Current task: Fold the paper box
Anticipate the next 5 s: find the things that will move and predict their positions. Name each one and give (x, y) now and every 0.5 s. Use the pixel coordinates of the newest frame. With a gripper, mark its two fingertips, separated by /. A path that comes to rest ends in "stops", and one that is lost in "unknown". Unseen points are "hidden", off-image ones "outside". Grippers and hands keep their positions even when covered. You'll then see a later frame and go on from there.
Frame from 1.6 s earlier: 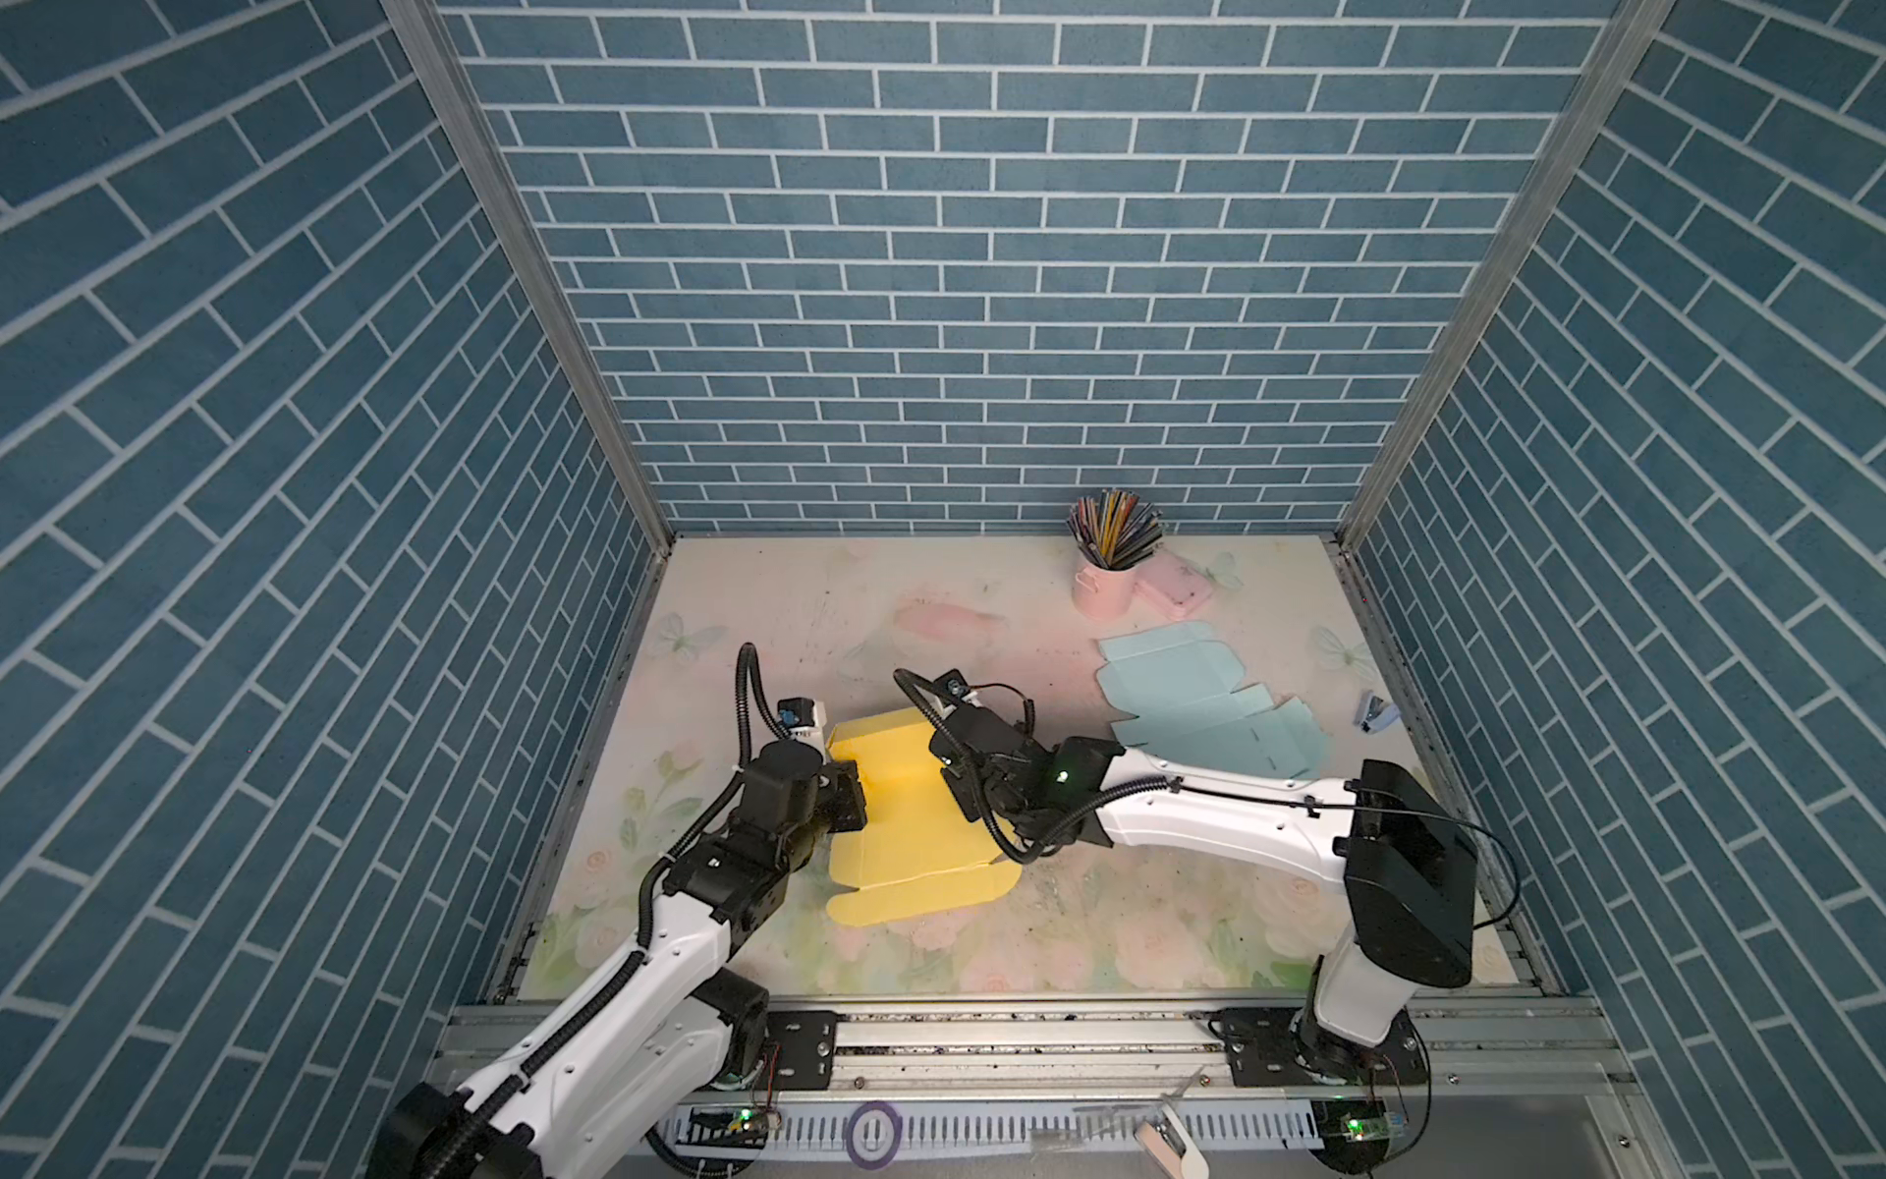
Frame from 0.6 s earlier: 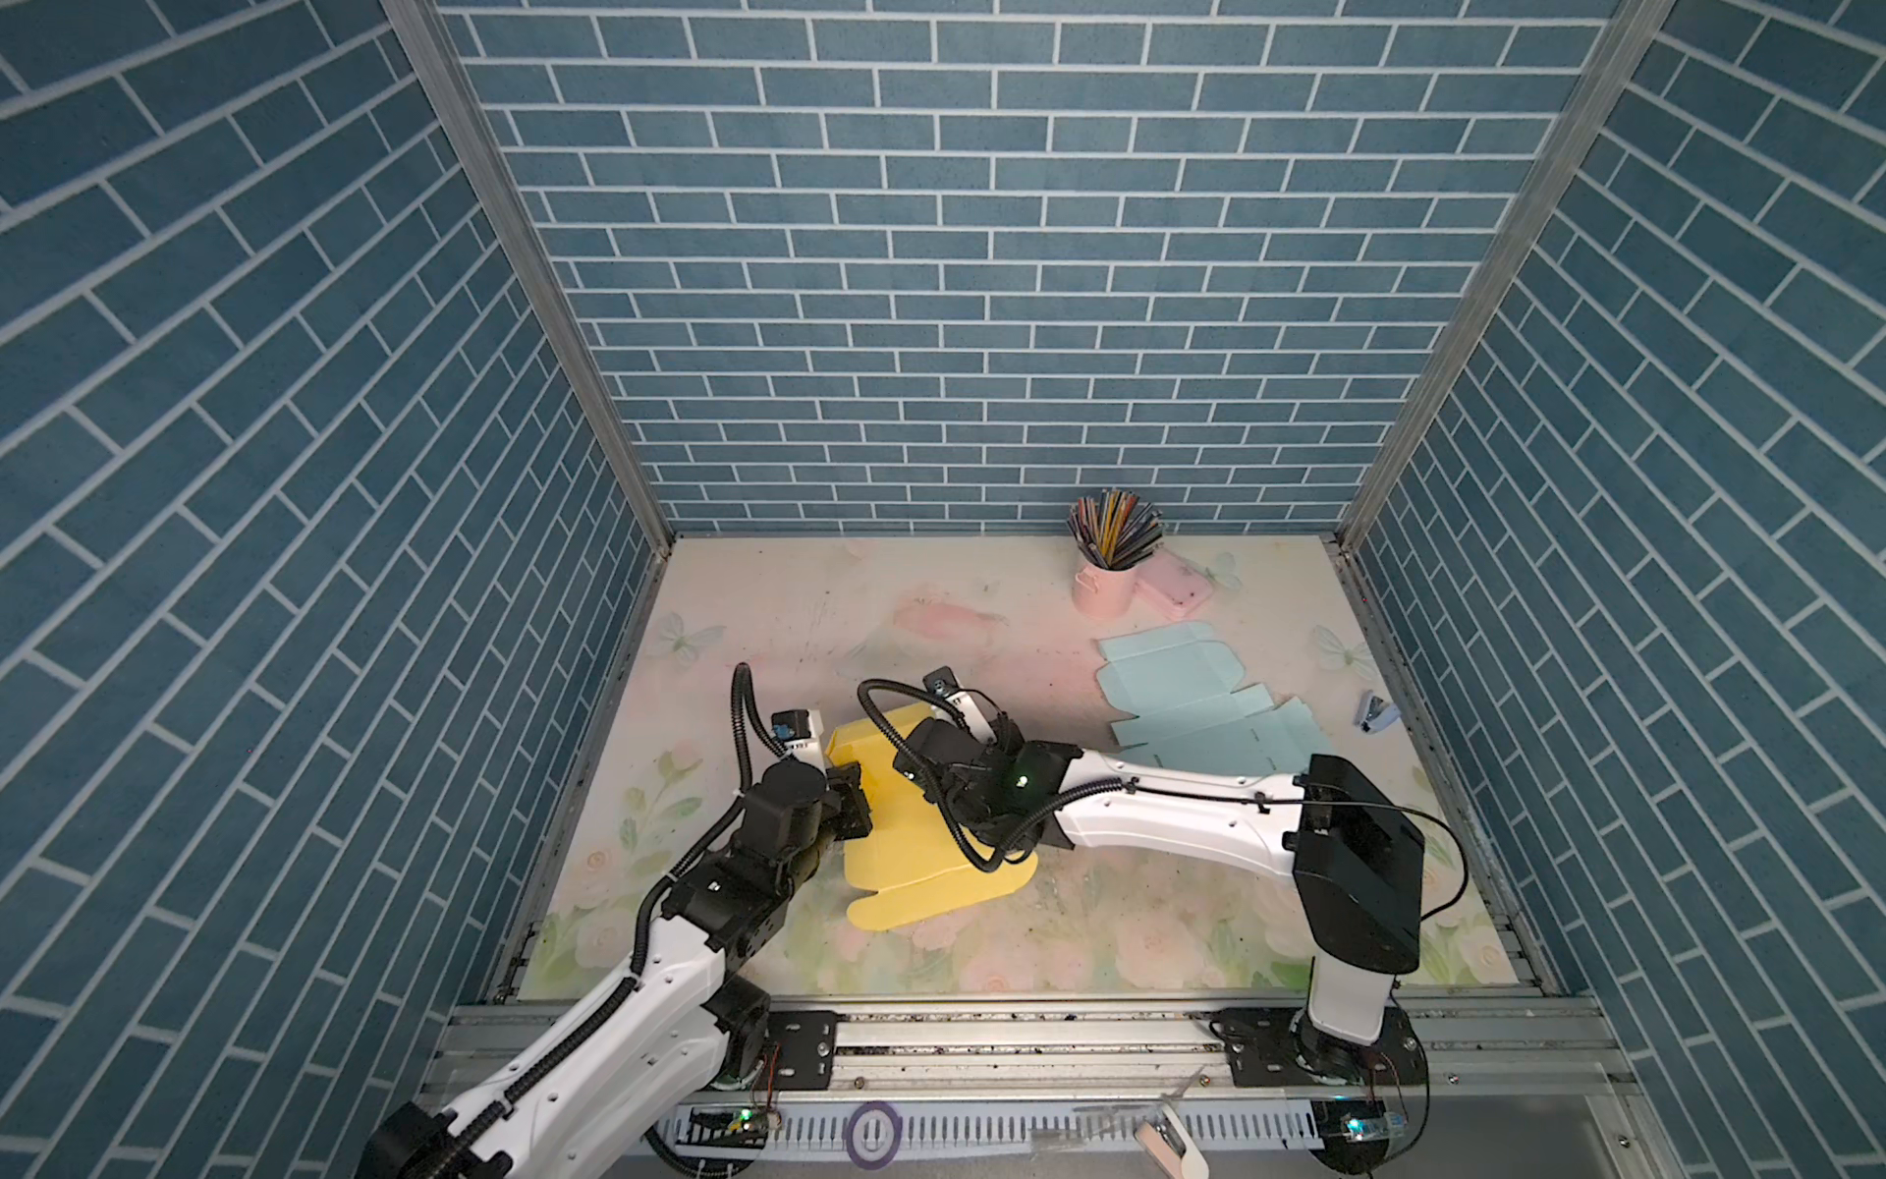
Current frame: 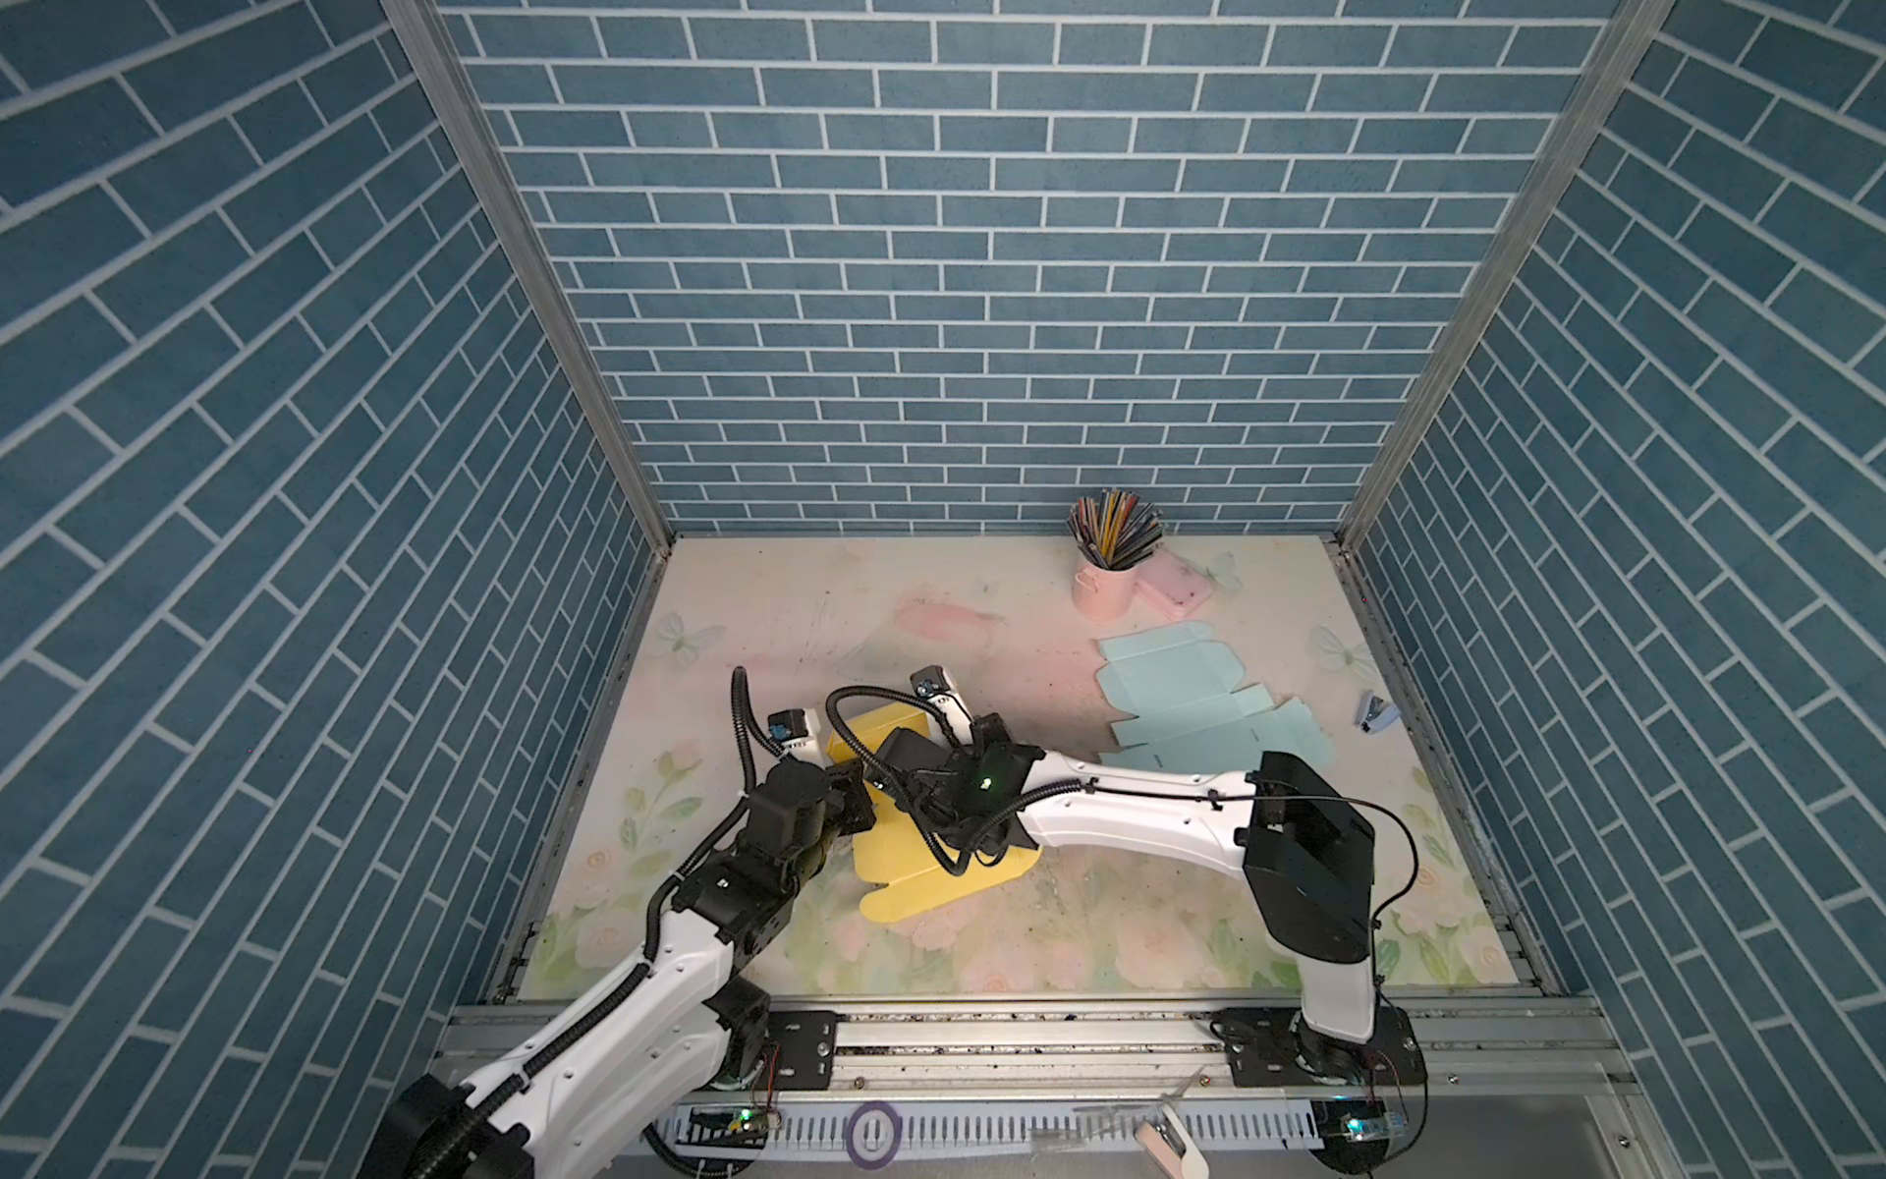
yellow paper box: (928, 811) (926, 812) (922, 816) (928, 834) (954, 862) (968, 868) (972, 858) stops
robot's left gripper: (858, 765)/(861, 764) (859, 766)/(862, 765) (858, 767)/(861, 766) (858, 769)/(862, 769) (939, 782)/(943, 783) (958, 776)/(961, 778) (953, 767)/(967, 776) (957, 768)/(972, 778) (967, 757)/(979, 765) stops
robot's right gripper: (976, 720)/(979, 719) (978, 725)/(985, 722) (968, 739)/(1014, 717) (969, 763)/(1019, 727) (961, 714)/(997, 693) (960, 763)/(988, 749) (971, 774)/(999, 763) stops

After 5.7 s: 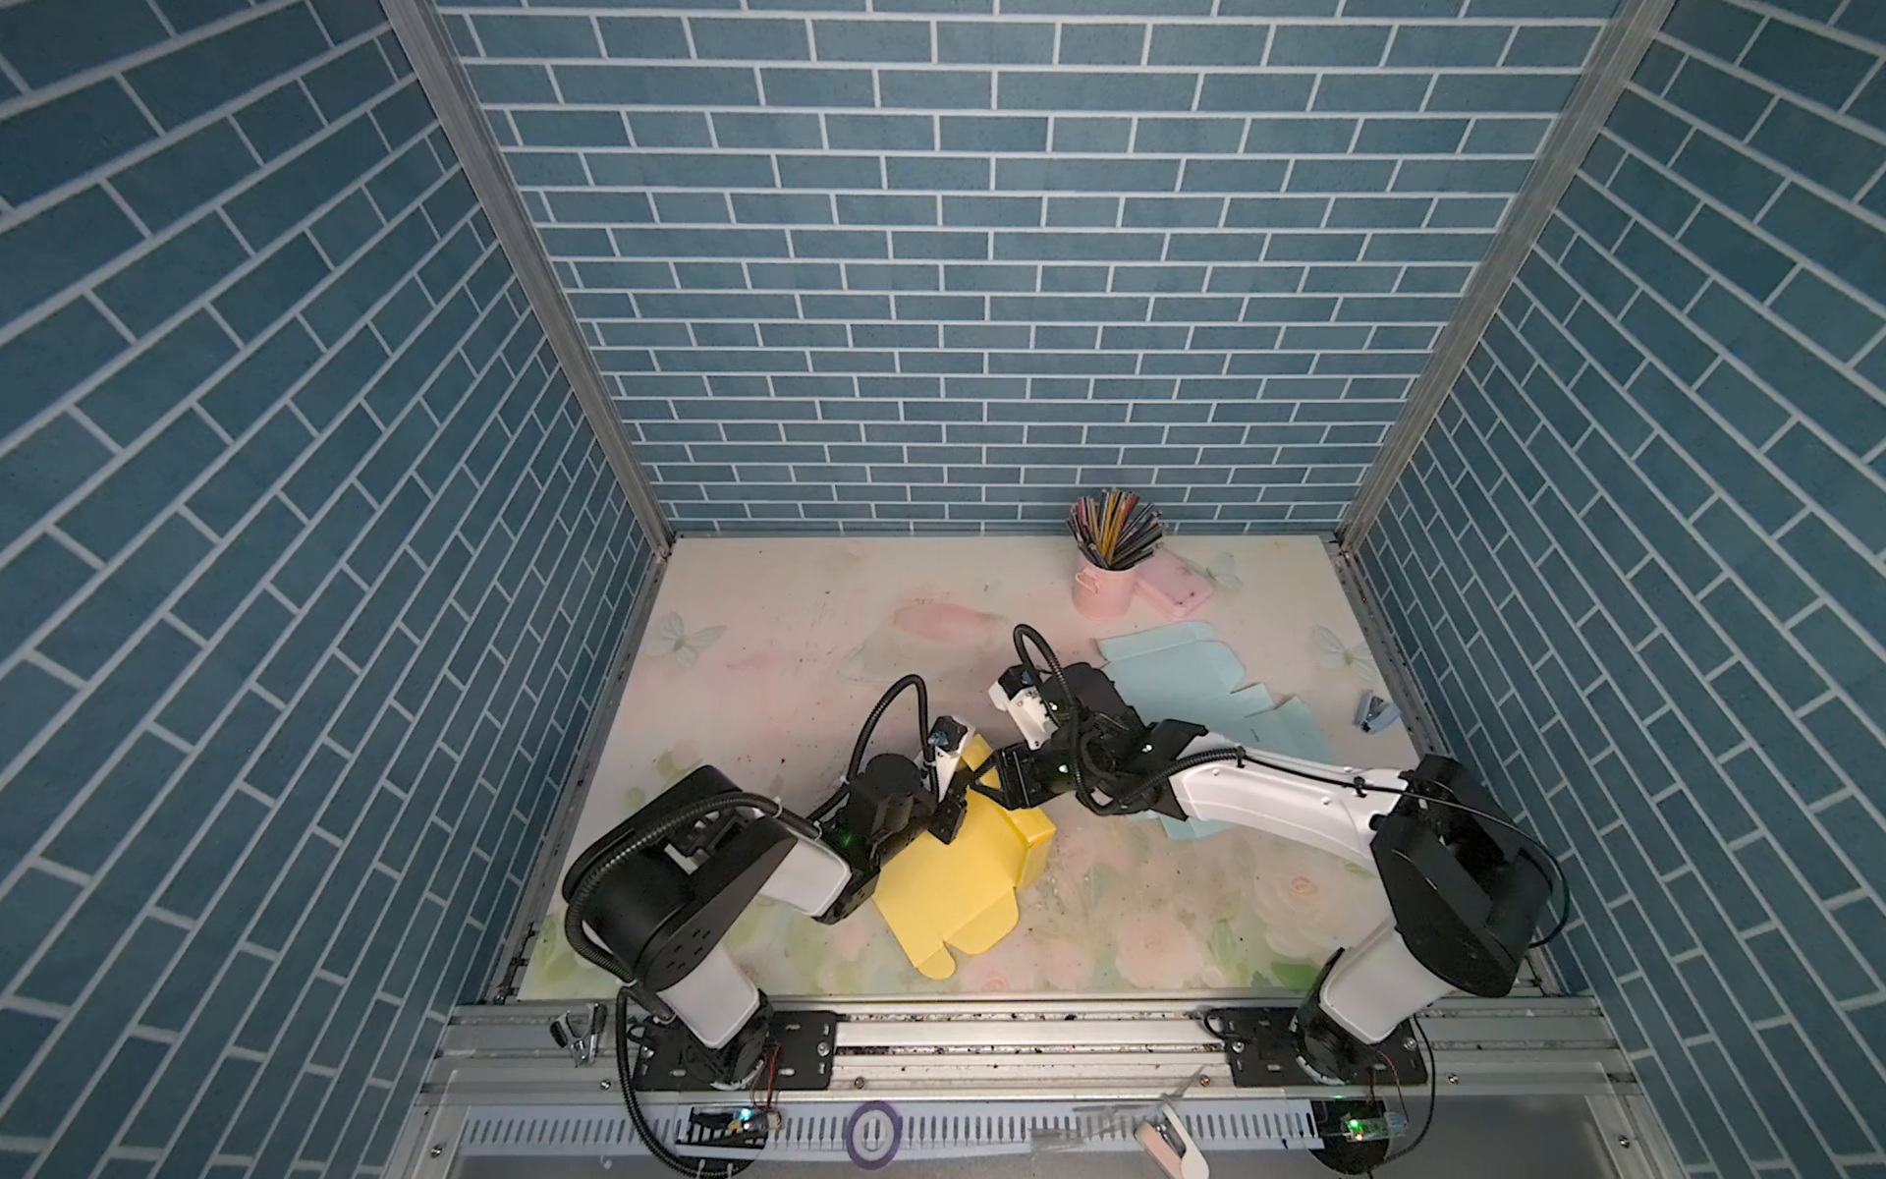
robot's left gripper: (966, 761)/(976, 769) (959, 771)/(974, 783) (949, 780)/(972, 797) (944, 786)/(962, 800) (956, 787)/(960, 790) (963, 779)/(966, 781) (965, 781)/(968, 783) (965, 776)/(968, 778) (961, 783)/(969, 789) (948, 793)/(968, 808) (904, 816)/(950, 836)
robot's right gripper: (969, 783)/(996, 773) (972, 787)/(994, 778) (967, 791)/(987, 780) (972, 801)/(992, 788) (970, 807)/(990, 792) (1005, 754)/(1030, 746) (1011, 766)/(1030, 765) (976, 759)/(993, 759) (969, 772)/(985, 770) (1004, 769)/(1035, 765) (976, 816)/(1025, 777)

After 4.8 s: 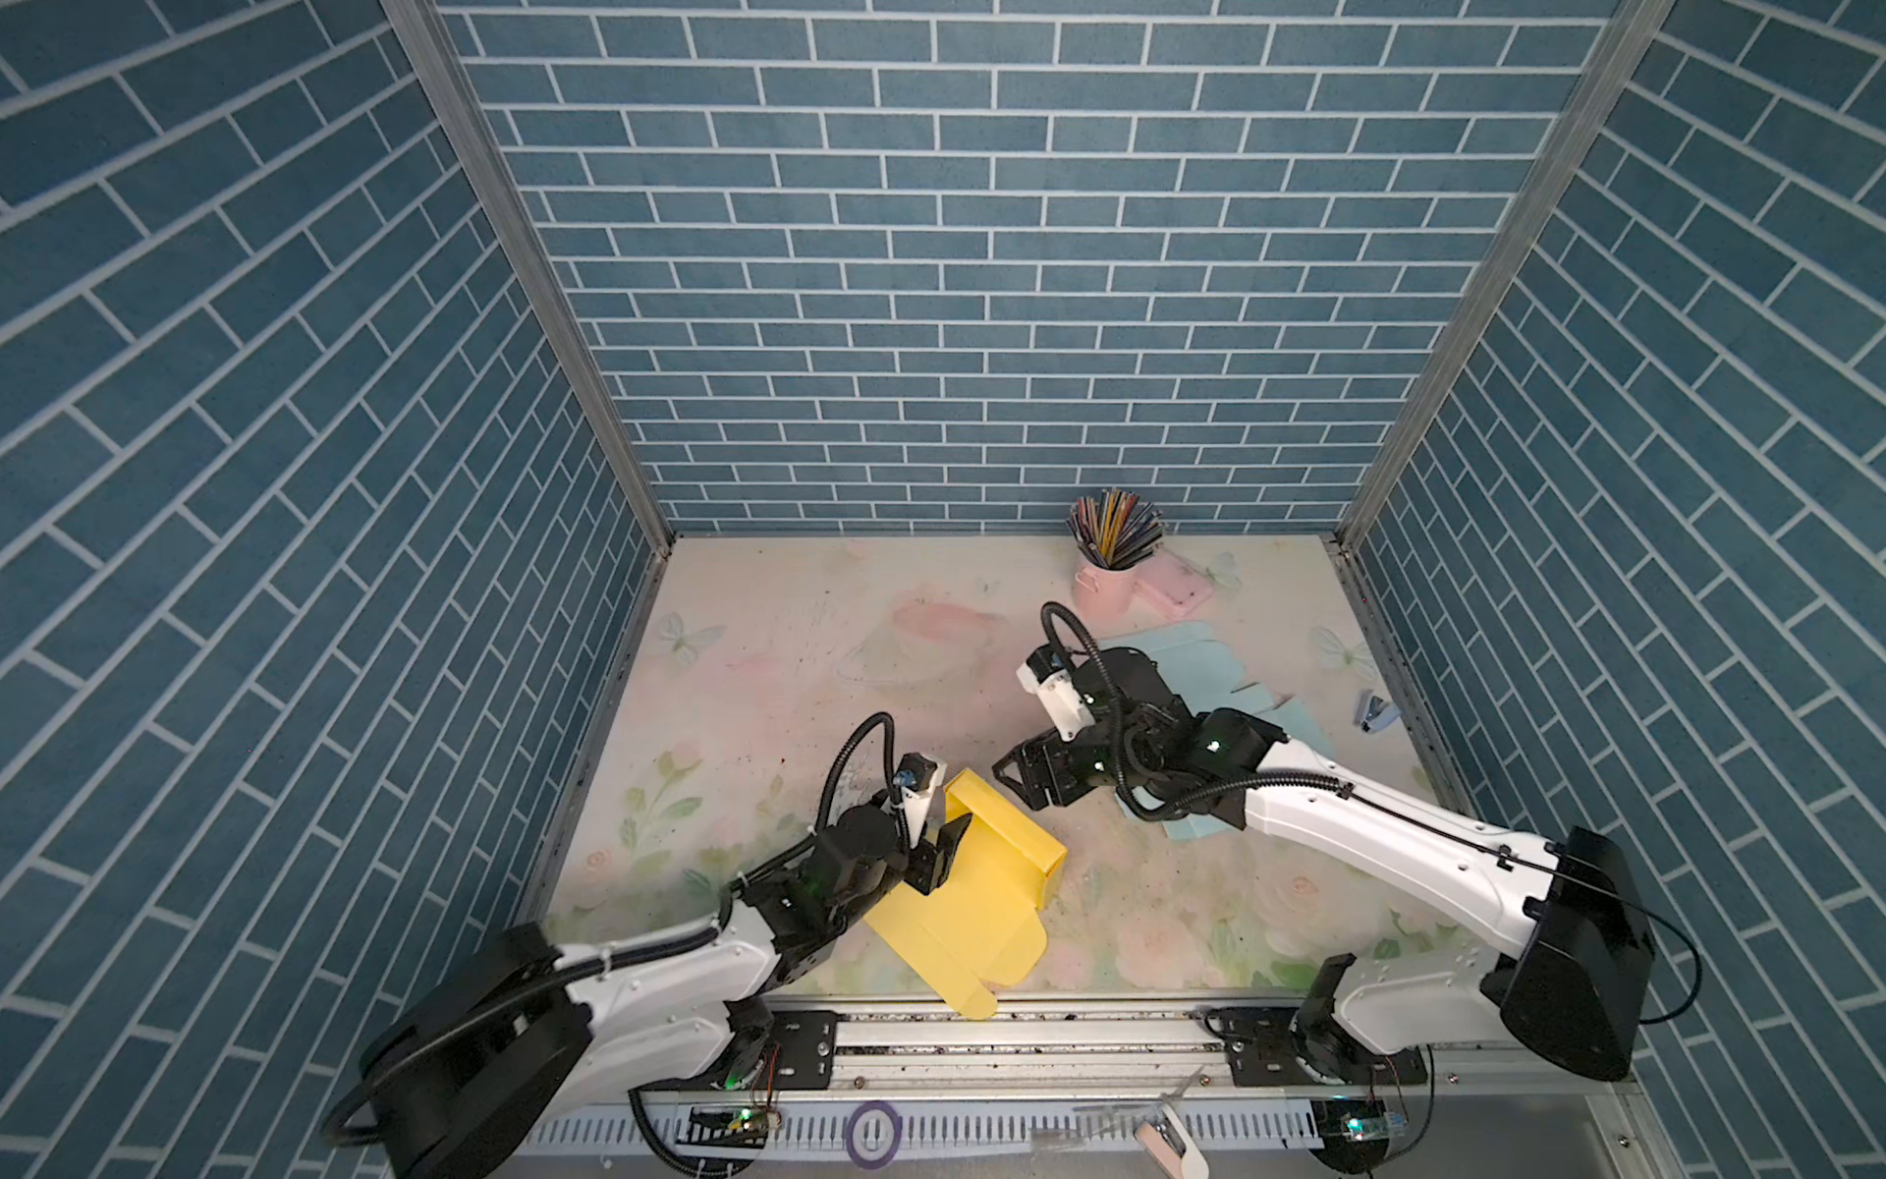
yellow paper box: (970, 887) (975, 890) (998, 858) (1024, 814) (1035, 787) (1039, 779) (1031, 786) (1014, 800) (996, 814) (1008, 840) (1011, 837)
robot's left gripper: (932, 794)/(969, 818) (865, 853)/(916, 865) (844, 860)/(899, 869) (879, 860)/(938, 861) (921, 836)/(979, 837) (940, 810)/(983, 806) (973, 787)/(975, 787) (924, 749)/(926, 749) (943, 792)/(944, 792) (951, 806)/(952, 807) (938, 783)/(959, 815)
robot's right gripper: (998, 769)/(1045, 745) (986, 831)/(1034, 786) (1039, 800)/(1080, 776) (1060, 781)/(1089, 771) (1067, 771)/(1093, 768) (1071, 788)/(1097, 785) (1072, 797)/(1101, 792) (1091, 793)/(1126, 774) (1053, 741)/(1071, 690) (1045, 770)/(1048, 737) (1042, 758)/(1042, 758)

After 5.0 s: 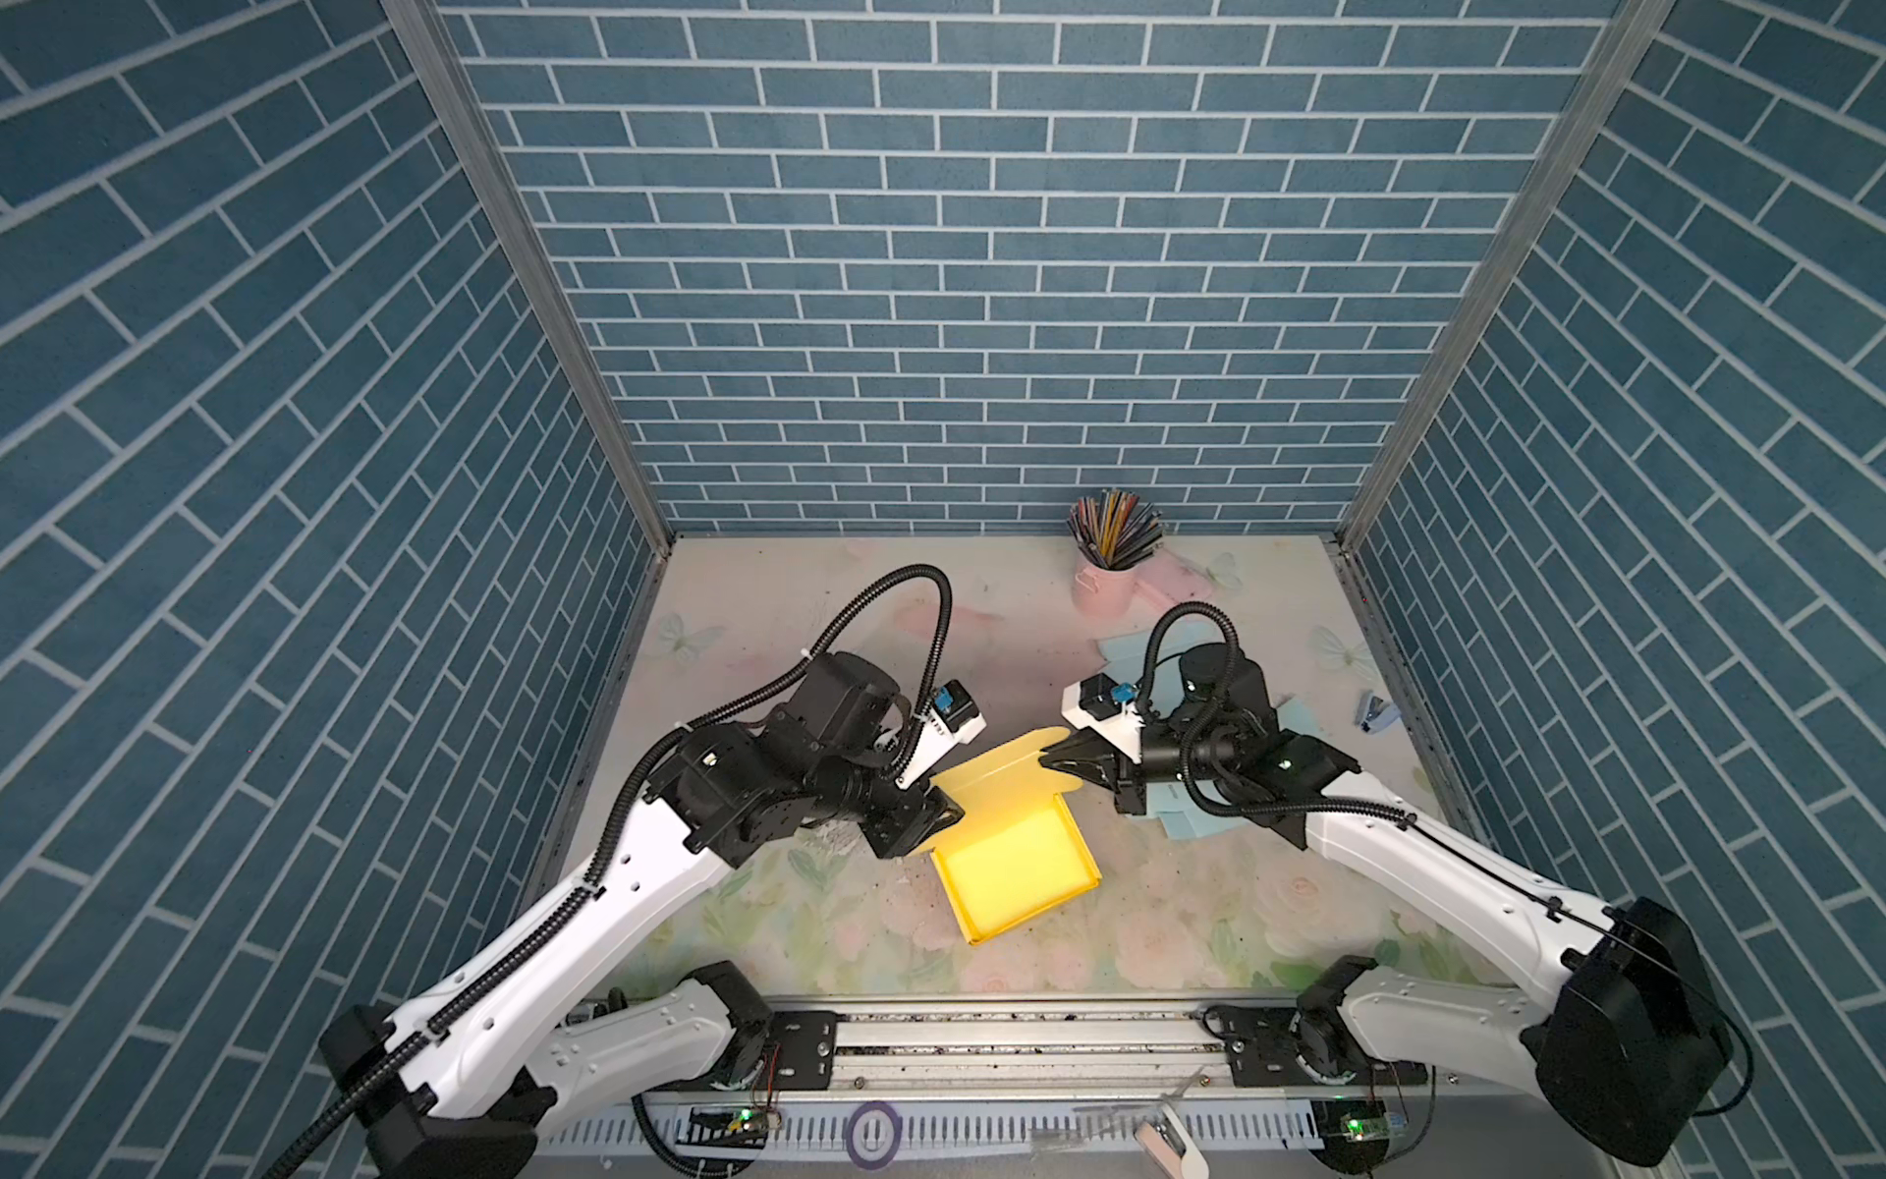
yellow paper box: (1011, 837) (1014, 803) (1013, 780) (1012, 774) (1016, 773) (1020, 772) (1014, 769) (1011, 763) (987, 740) (972, 717) (967, 707)
robot's left gripper: (938, 783)/(959, 815) (891, 745)/(949, 776) (911, 719)/(957, 745) (921, 719)/(955, 744) (935, 733)/(945, 741) (944, 742)/(949, 746) (942, 741)/(943, 742) (941, 742)/(942, 743) (923, 714)/(924, 715) (918, 687)/(919, 687) (917, 676)/(918, 676)
robot's right gripper: (1042, 758)/(1042, 758) (1073, 736)/(1073, 735) (1067, 732)/(1068, 731) (1065, 728)/(1066, 728) (1067, 722)/(1067, 721) (1070, 718)/(1070, 717) (1075, 722)/(1081, 716) (1072, 717)/(1072, 717) (1040, 704)/(1043, 703) (1019, 679)/(1024, 677) (1015, 688)/(1020, 686)

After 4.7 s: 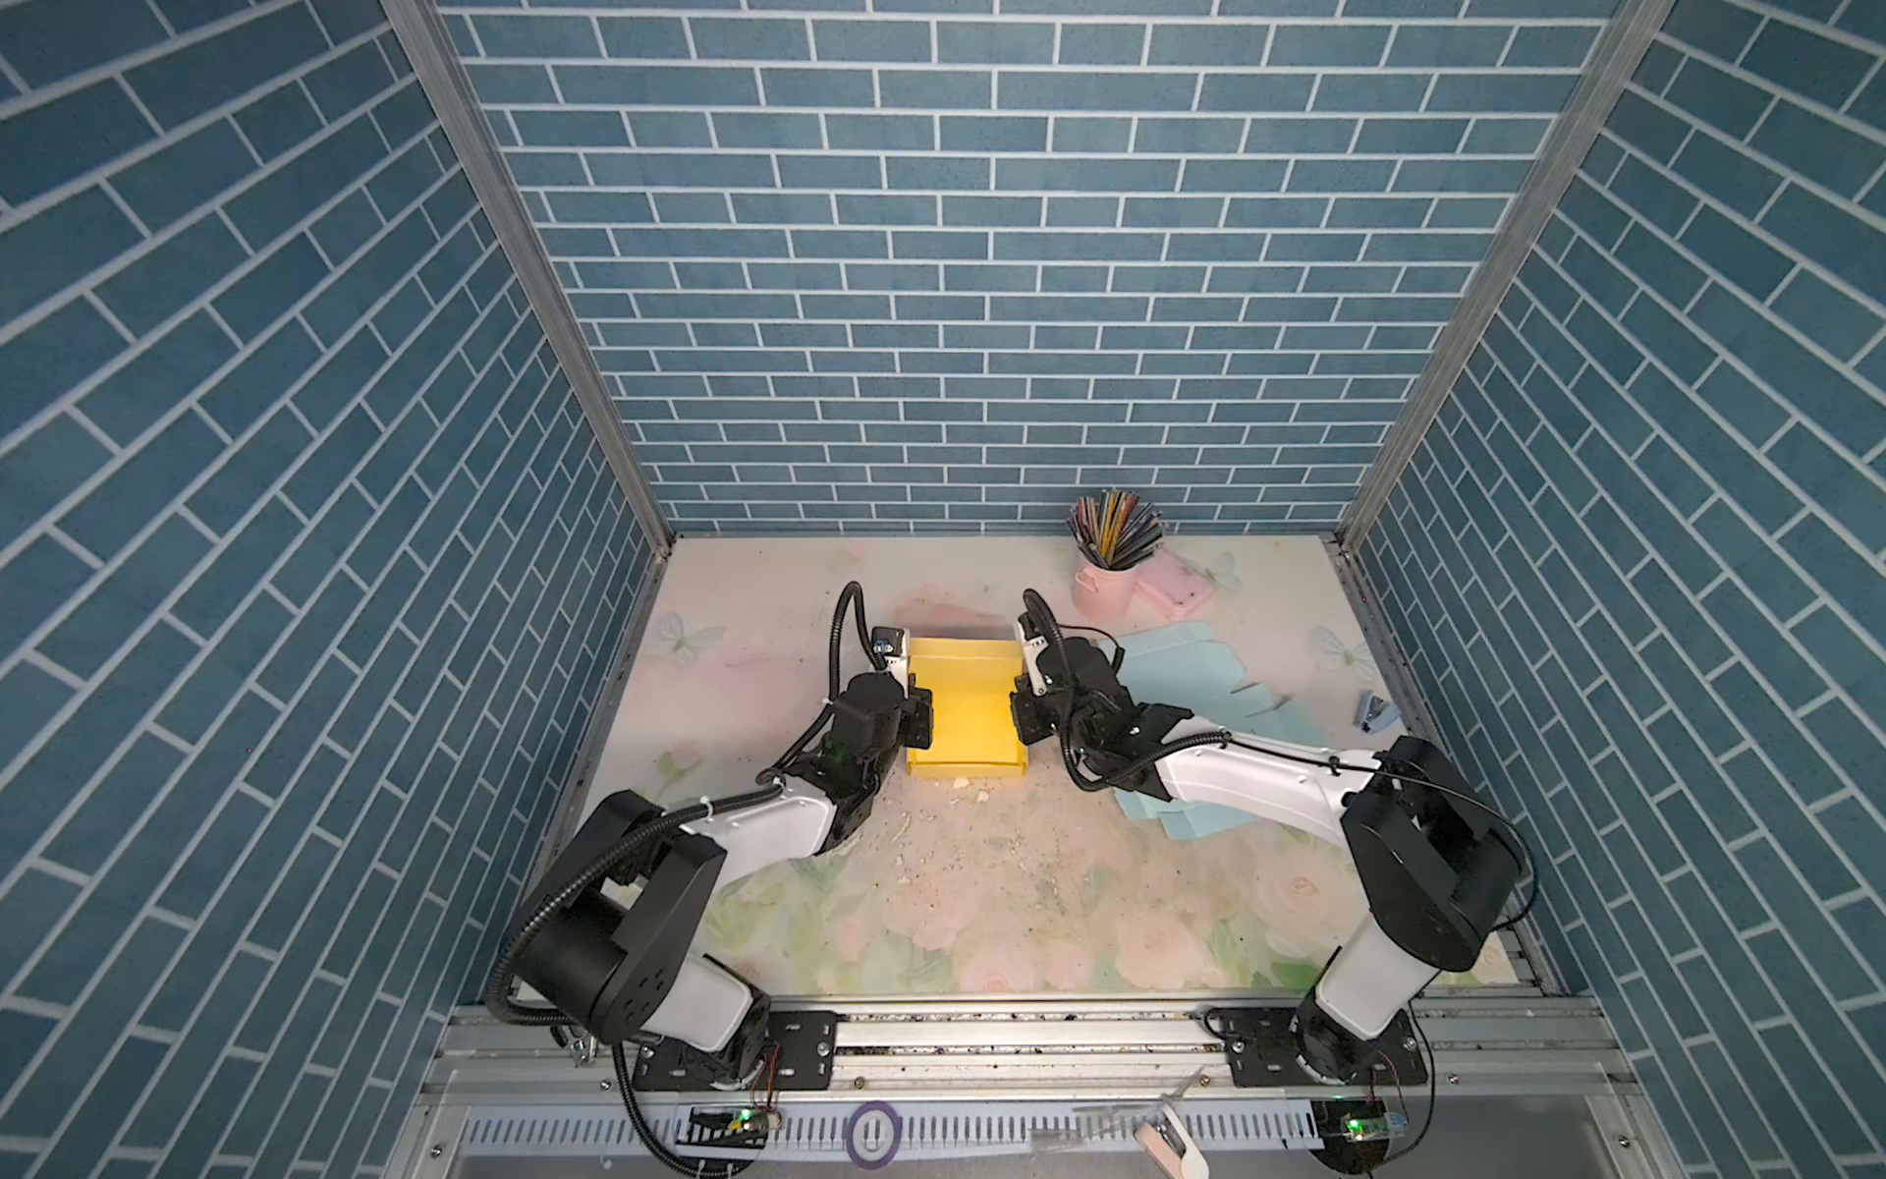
yellow paper box: (967, 707) (967, 707) (967, 725) (980, 728) (992, 732) (994, 732) (995, 736) stops
robot's left gripper: (914, 678)/(915, 678) (916, 679)/(917, 679) (918, 701)/(919, 701) (931, 713)/(932, 713) (936, 717)/(937, 717) (936, 728)/(959, 735) (924, 786)/(970, 807) (934, 694)/(982, 706) (938, 712)/(973, 719) (937, 733)/(969, 739) (927, 753)/(955, 757)
robot's right gripper: (1014, 682)/(1019, 681) (1013, 691)/(1018, 689) (1013, 719)/(1018, 716) (1012, 756)/(1040, 741) (1064, 709)/(1101, 695) (1013, 721)/(1042, 710) (1021, 731)/(1045, 723) (1025, 738)/(1048, 730) (1036, 740)/(1061, 732) (1040, 736)/(1066, 736) (1016, 720)/(1037, 720)

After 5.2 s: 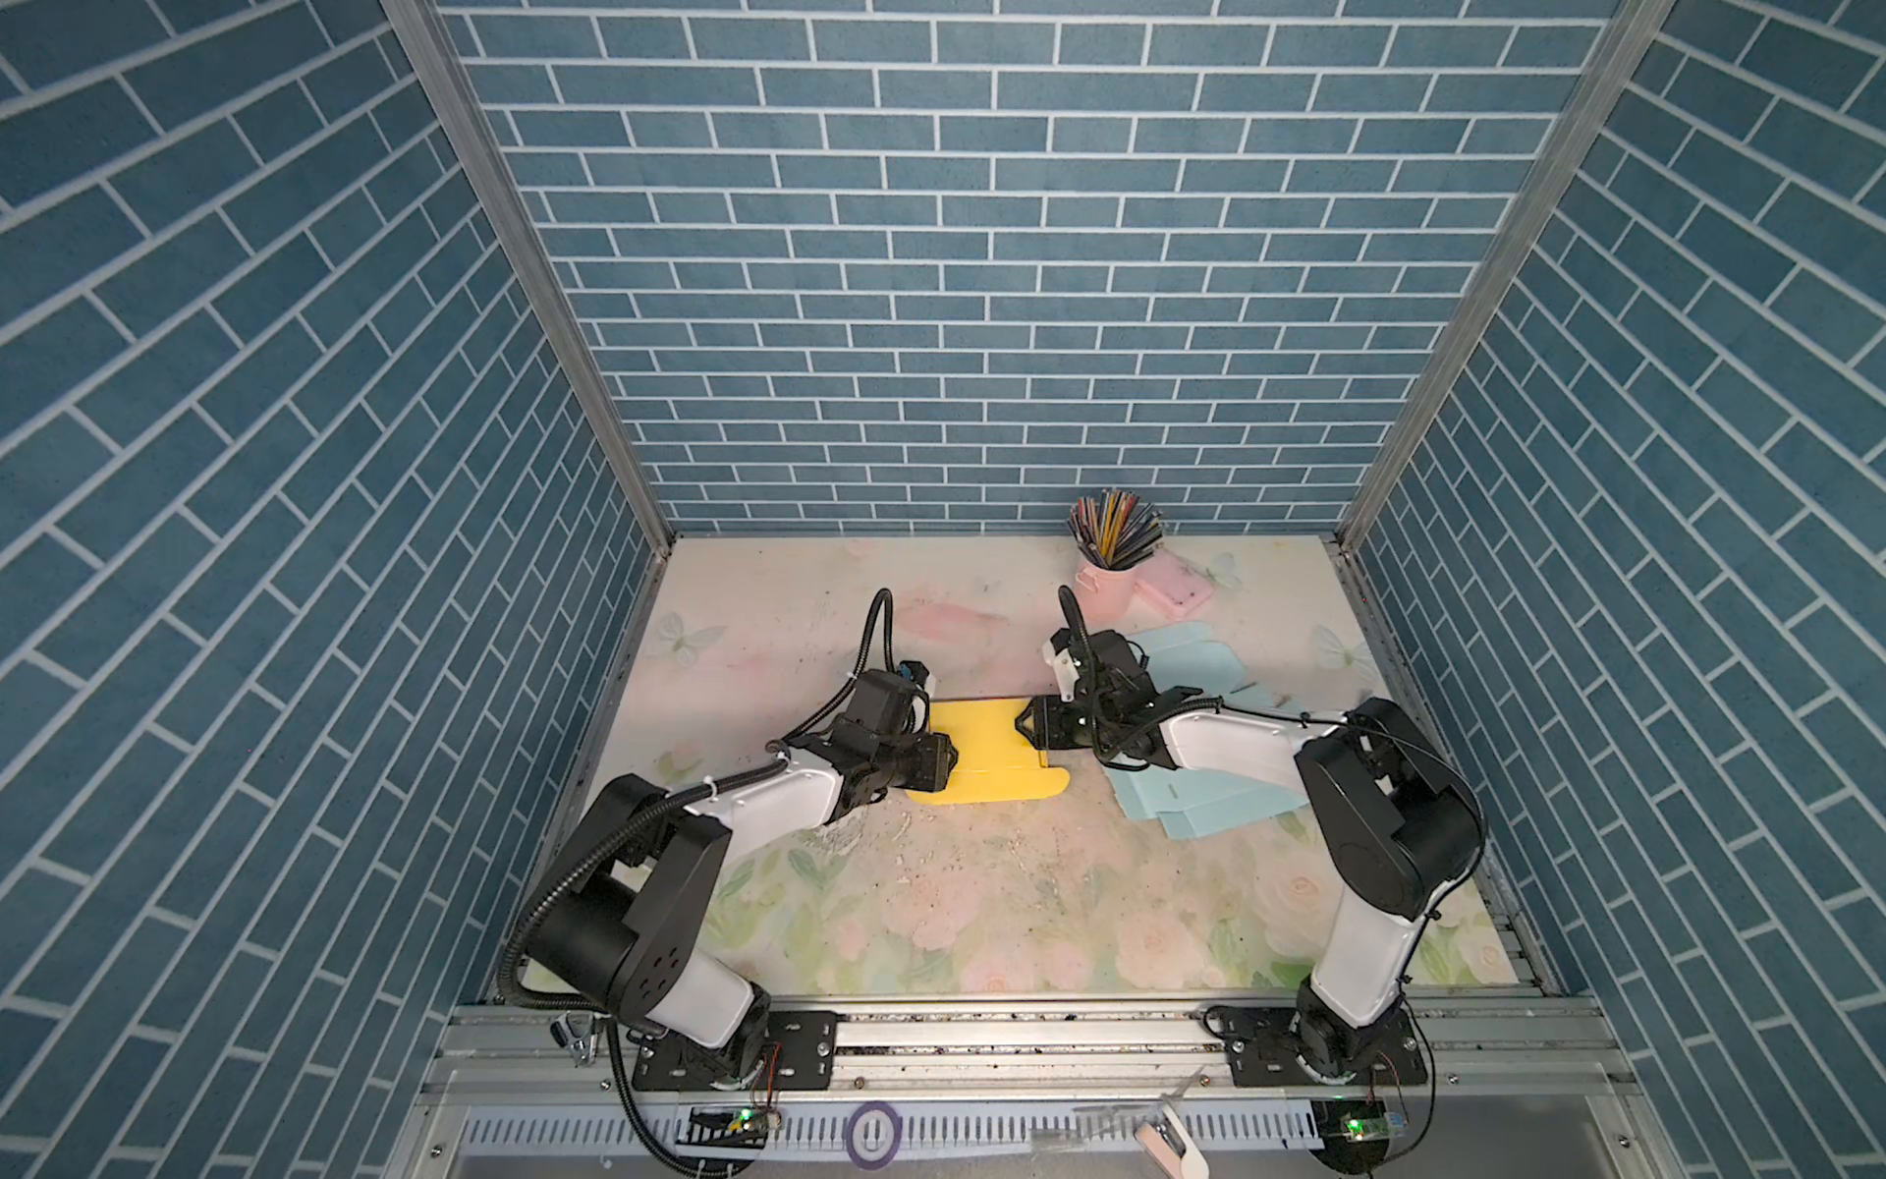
robot's right gripper: (1016, 724)/(1041, 723) (1025, 747)/(1058, 737) (1038, 755)/(1068, 745) (1038, 757)/(1066, 748) (1044, 781)/(1072, 773) (1032, 783)/(1059, 777) (1022, 786)/(1046, 783) (1029, 781)/(1051, 779) (1030, 784)/(1051, 782) (1026, 778)/(1047, 775) (1057, 759)/(1086, 753)

